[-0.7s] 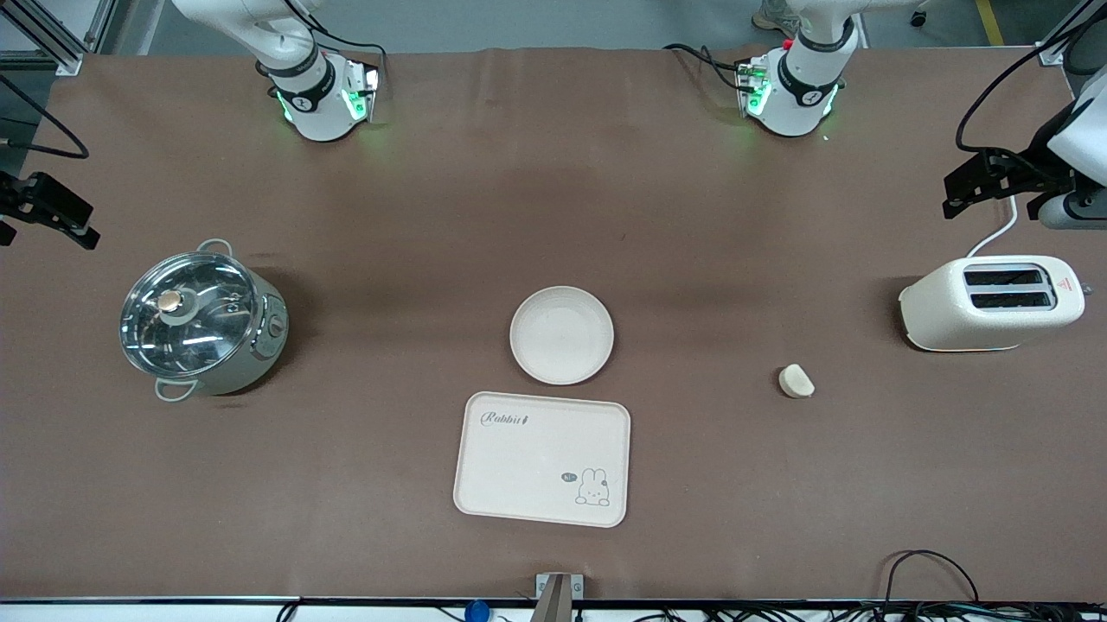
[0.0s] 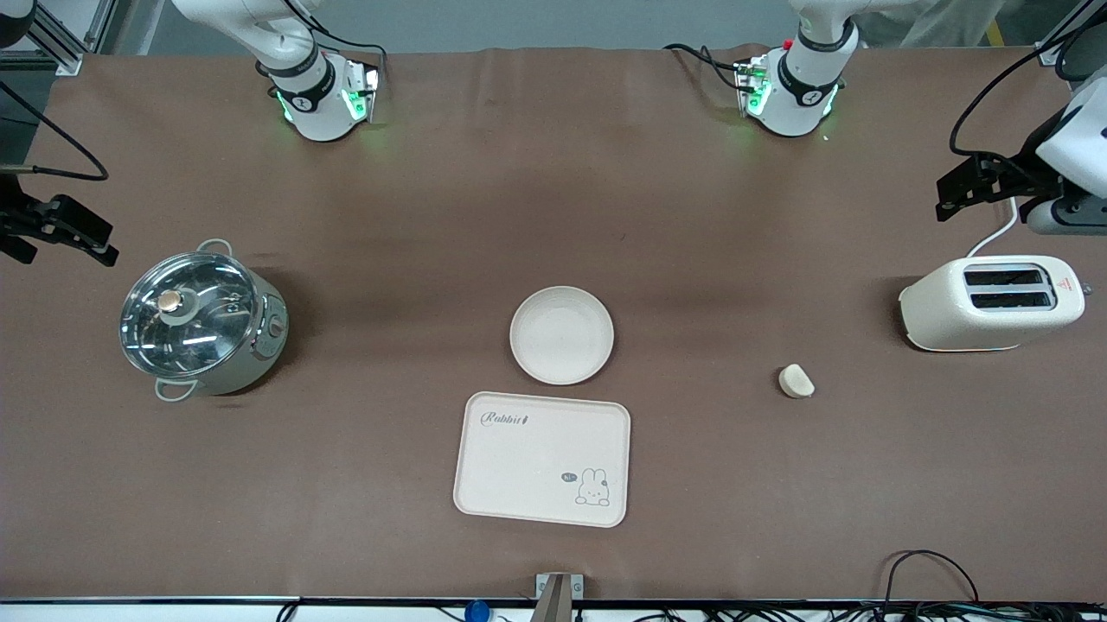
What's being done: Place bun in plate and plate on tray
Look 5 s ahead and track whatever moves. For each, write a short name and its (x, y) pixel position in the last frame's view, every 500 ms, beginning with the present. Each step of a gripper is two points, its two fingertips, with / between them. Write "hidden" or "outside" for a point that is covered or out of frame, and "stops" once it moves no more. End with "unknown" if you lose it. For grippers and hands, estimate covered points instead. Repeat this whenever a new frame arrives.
small pale bun: (796, 380) (796, 380) (796, 380) (796, 380) (796, 380) (796, 380) hidden hidden (586, 328) stops
robot's left gripper: (940, 216)/(1017, 218) (881, 269)/(945, 273) (827, 333)/(885, 330) (792, 378)/(842, 369) (777, 396)/(817, 383) (777, 390)/(795, 382) (729, 375)/(740, 369) (641, 343)/(651, 336) (580, 331)/(590, 323) (568, 344)/(594, 322) (608, 369)/(643, 339)
robot's right gripper: (37, 258)/(112, 260) (51, 261)/(125, 262) (104, 299)/(168, 298) (220, 368)/(272, 368) (346, 372)/(392, 375) (439, 364)/(483, 370) (488, 337)/(531, 342) (493, 328)/(536, 332) (492, 328)/(535, 332) stops

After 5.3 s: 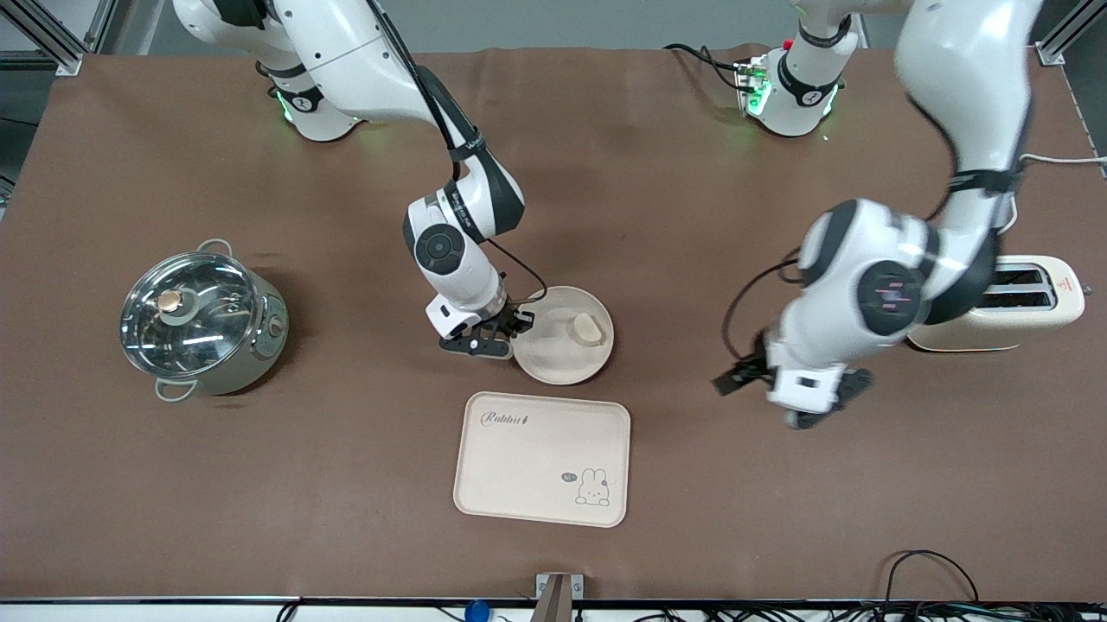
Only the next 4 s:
small pale bun: (586, 328) (605, 342) (596, 376) (585, 413) (573, 449) (571, 456) stops
round cream plate: (562, 335) (579, 346) (570, 378) (558, 412) (545, 446) stops
robot's left gripper: (723, 383)/(766, 354) (875, 348)/(935, 331) (942, 211)/(1021, 206) (921, 171)/(997, 169) (927, 172)/(1005, 173) (933, 184)/(1010, 184) (937, 183)/(1015, 183) (927, 180)/(1004, 181) (923, 172)/(1000, 174)
robot's right gripper: (510, 333)/(515, 333) (524, 338)/(526, 339) (489, 404)/(490, 404) (479, 441)/(480, 442) (494, 432)/(495, 433) (490, 433)/(495, 435) (467, 436)/(502, 449) (346, 393)/(393, 415) (169, 251)/(234, 267)

